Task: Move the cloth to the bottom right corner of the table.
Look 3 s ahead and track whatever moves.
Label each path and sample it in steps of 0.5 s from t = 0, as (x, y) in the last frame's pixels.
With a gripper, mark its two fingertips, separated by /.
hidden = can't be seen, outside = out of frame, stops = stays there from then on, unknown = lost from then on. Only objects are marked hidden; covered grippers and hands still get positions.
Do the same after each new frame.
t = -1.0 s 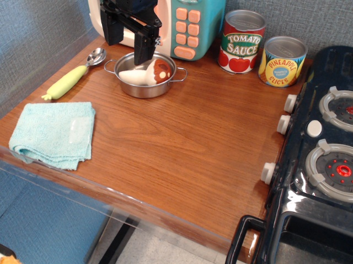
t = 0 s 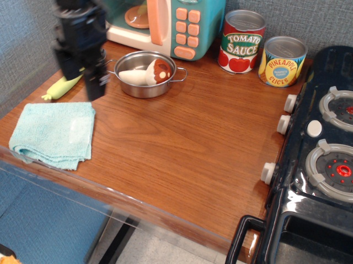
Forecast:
light blue cloth: (54, 134) (54, 134) (55, 134) (120, 160) (180, 186) (190, 177) (192, 175)
black robot gripper: (72, 79)/(95, 100) (39, 106)/(62, 128) (38, 122)/(62, 139) (106, 141)/(131, 163) (174, 166)/(200, 194) (188, 153)/(213, 181) (186, 132)/(214, 159)

